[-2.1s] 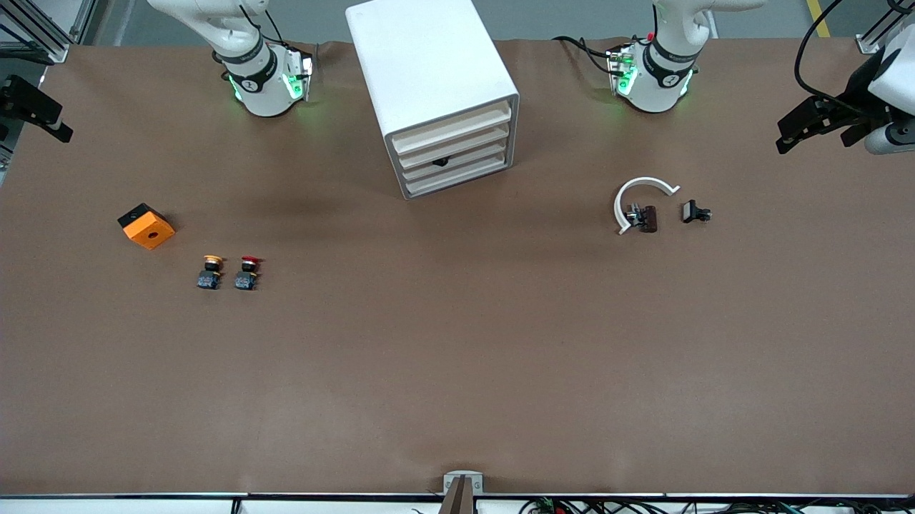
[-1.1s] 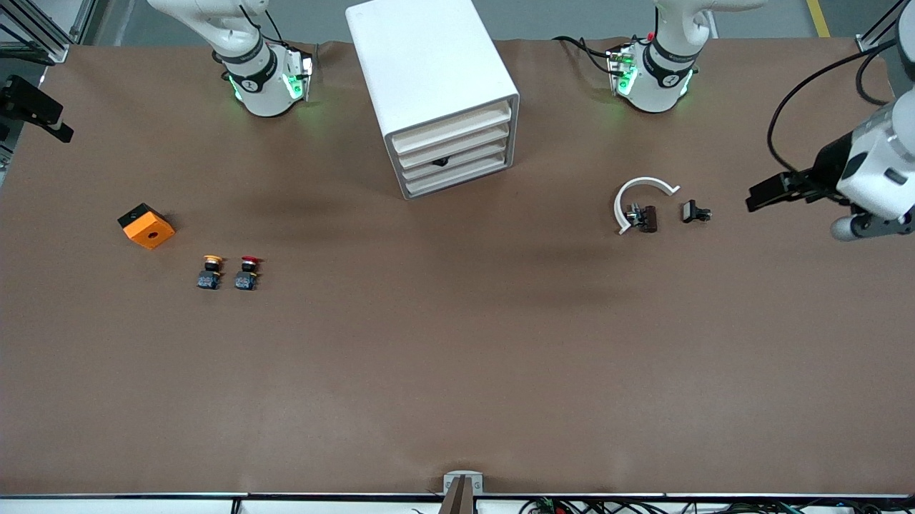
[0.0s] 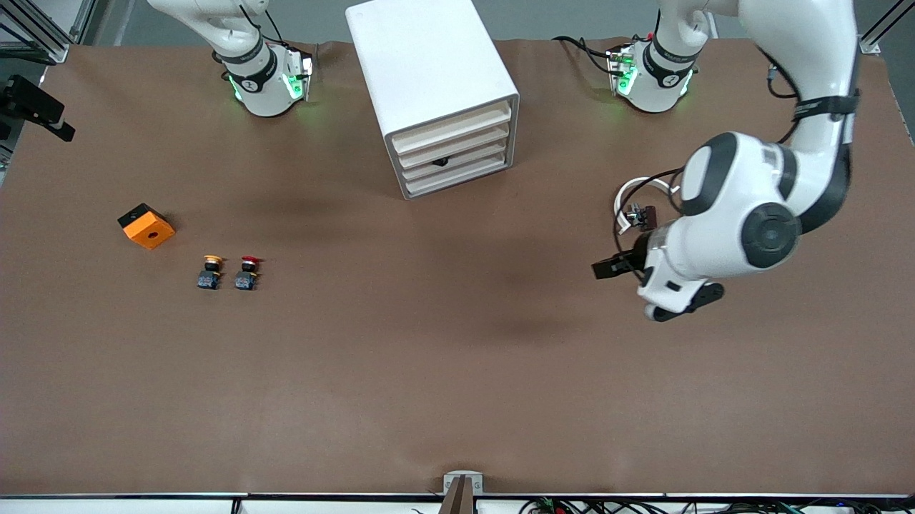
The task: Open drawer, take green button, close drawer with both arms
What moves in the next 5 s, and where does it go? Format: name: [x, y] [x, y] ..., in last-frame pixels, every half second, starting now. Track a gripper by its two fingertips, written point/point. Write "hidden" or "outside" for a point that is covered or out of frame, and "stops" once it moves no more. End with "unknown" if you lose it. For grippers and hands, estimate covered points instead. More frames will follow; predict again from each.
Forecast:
robot's left gripper: [600, 265]/[641, 249] [536, 260]/[571, 237] [525, 266]/[541, 229] [527, 246]/[534, 203] [526, 219]/[531, 177] [502, 208]/[505, 172] [486, 199]/[489, 170] [468, 183]/[469, 164] [465, 165]/[466, 151] stops

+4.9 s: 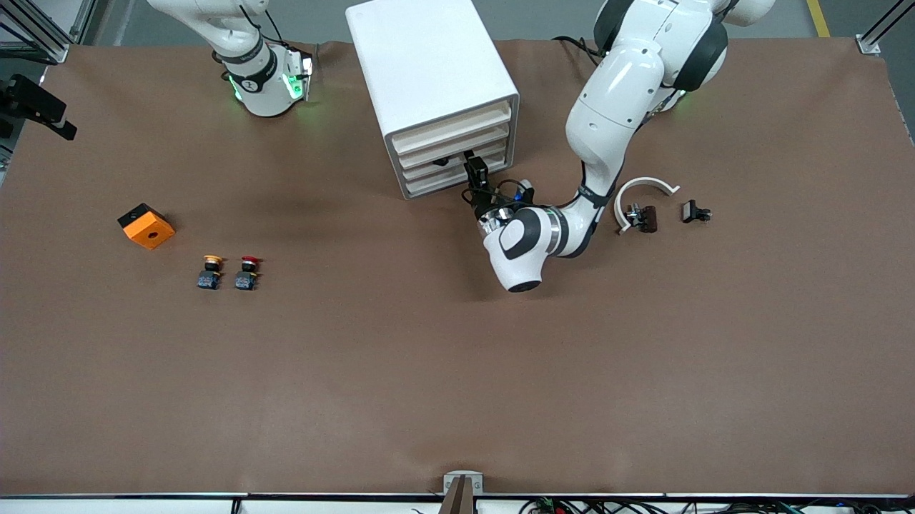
white drawer: [449, 141] [449, 141] [452, 149] [455, 157] [458, 165] [461, 173] [465, 180] stops
green push button: [443, 157] [443, 157] [448, 165] [452, 173] [456, 181] [460, 189] [463, 197] stops
robot's left gripper: [467, 158]/[467, 148] [466, 156]/[466, 146] [465, 150]/[465, 146] [471, 164]/[470, 160] [482, 193]/[481, 189] [485, 208]/[484, 199] [500, 254]/[499, 223] [557, 299]/[560, 257] [599, 312]/[607, 266] [623, 305]/[647, 264] [612, 309]/[647, 277]
robot's right gripper: [12, 133]/[72, 135] [12, 132]/[72, 135] [12, 132]/[72, 135] [12, 132]/[72, 134] [7, 133]/[67, 136] [38, 168]/[94, 170] [58, 191]/[111, 193] [86, 202]/[137, 206] [229, 188]/[275, 203] [391, 174]/[429, 191] [427, 181]/[463, 196]

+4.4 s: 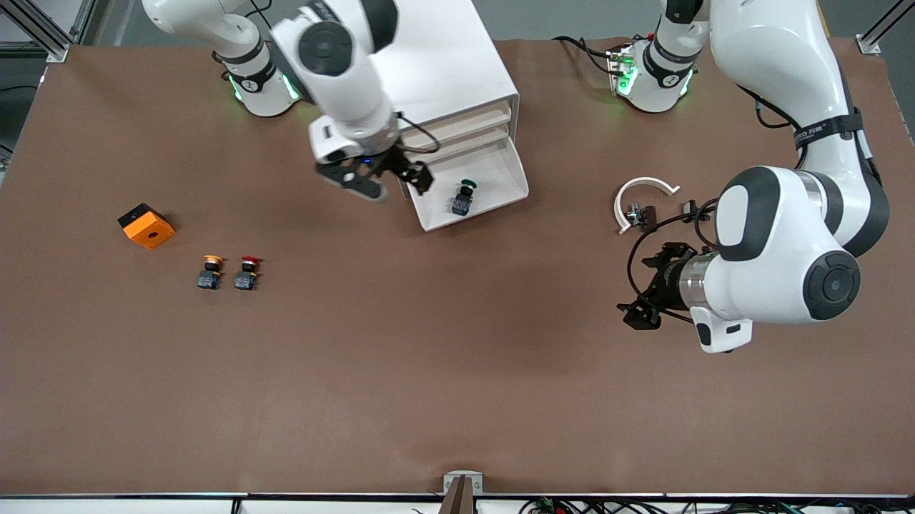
green push button: [463, 197] [463, 197] [463, 197] [463, 197] [463, 197] [461, 199] [439, 220] [385, 251] [313, 282] [280, 293] [273, 291]
robot's left gripper: [622, 305]/[643, 263] [613, 310]/[646, 277] [608, 308]/[645, 281] [595, 306]/[633, 279] [594, 305]/[632, 278] [576, 300]/[616, 275] [563, 295]/[604, 272] [558, 295]/[599, 273] [556, 295]/[597, 272] [545, 291]/[586, 271] [511, 281]/[552, 265]
robot's right gripper: [378, 175]/[417, 192] [425, 182]/[461, 197] [438, 186]/[474, 200] [442, 193]/[477, 206] [446, 197]/[474, 207] [455, 200]/[470, 206] [449, 216]/[464, 223] [365, 254]/[382, 262] [292, 287]/[307, 295] [276, 292]/[290, 298] [260, 294]/[275, 299]

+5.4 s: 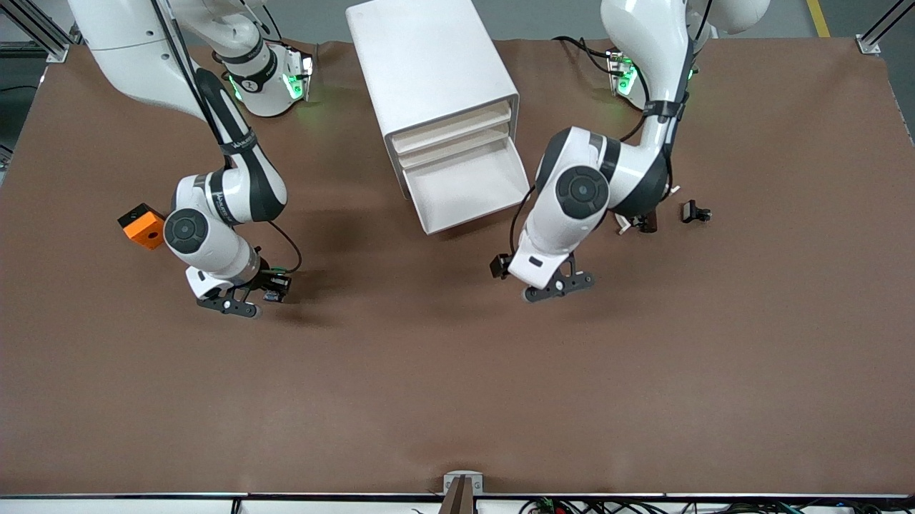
white drawer: [466, 183] [466, 183] [465, 181] [461, 172] [456, 159] [450, 144] stops
robot's left gripper: [503, 272]/[542, 261] [488, 236]/[525, 230] [481, 231]/[517, 223] [463, 216]/[497, 206] [443, 192]/[476, 181] [438, 181]/[471, 170] [433, 193]/[468, 181] [496, 272]/[535, 255] [527, 282]/[567, 265] [530, 282]/[572, 268] [597, 291]/[640, 276]
robot's right gripper: [266, 288]/[282, 291] [269, 284]/[284, 287] [270, 283]/[285, 285] [271, 281]/[286, 283] [273, 280]/[288, 282] [274, 279]/[288, 282] [274, 278]/[288, 281] [272, 278]/[287, 281] [269, 278]/[285, 282] [242, 270]/[279, 279] [188, 249]/[232, 257]

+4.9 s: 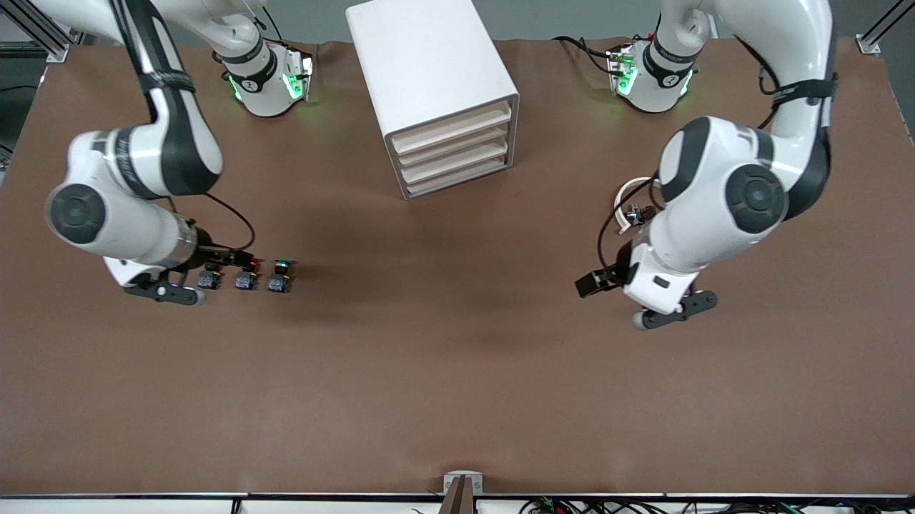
robot's left gripper: [585, 291]/[627, 277] [648, 287]/[696, 270] [733, 235]/[791, 226] [769, 183]/[833, 186] [759, 184]/[823, 188] [771, 178]/[837, 182] [779, 165]/[844, 167] [776, 164]/[841, 166] [752, 164]/[816, 170] [758, 168]/[823, 173] [750, 145]/[815, 149]
robot's right gripper: [201, 254]/[244, 262] [129, 231]/[179, 237] [67, 222]/[122, 221] [26, 198]/[89, 199] outside/[57, 192] [0, 180]/[63, 182] [20, 161]/[80, 161] [26, 149]/[87, 149] [17, 140]/[79, 140] stops

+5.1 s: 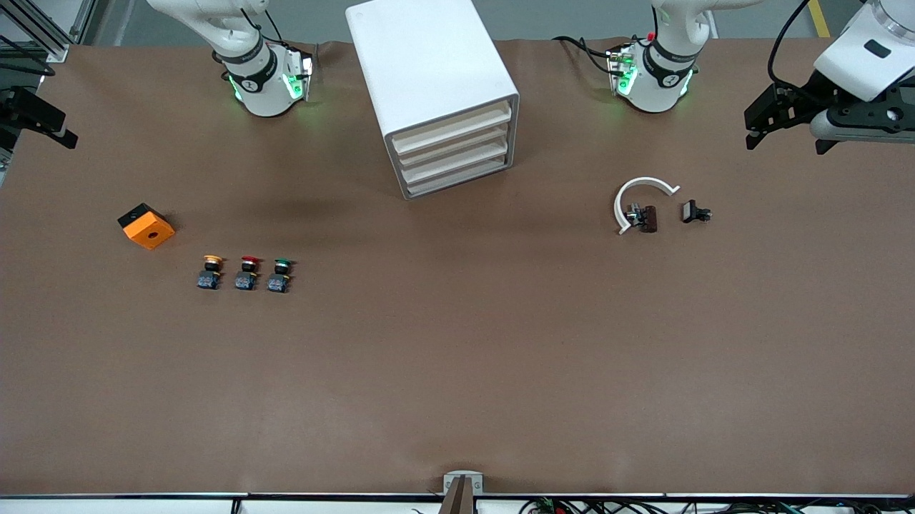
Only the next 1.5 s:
robot's left gripper: [750, 145]/[815, 148] [757, 151]/[821, 154] [783, 156]/[845, 156] [777, 157]/[838, 157]

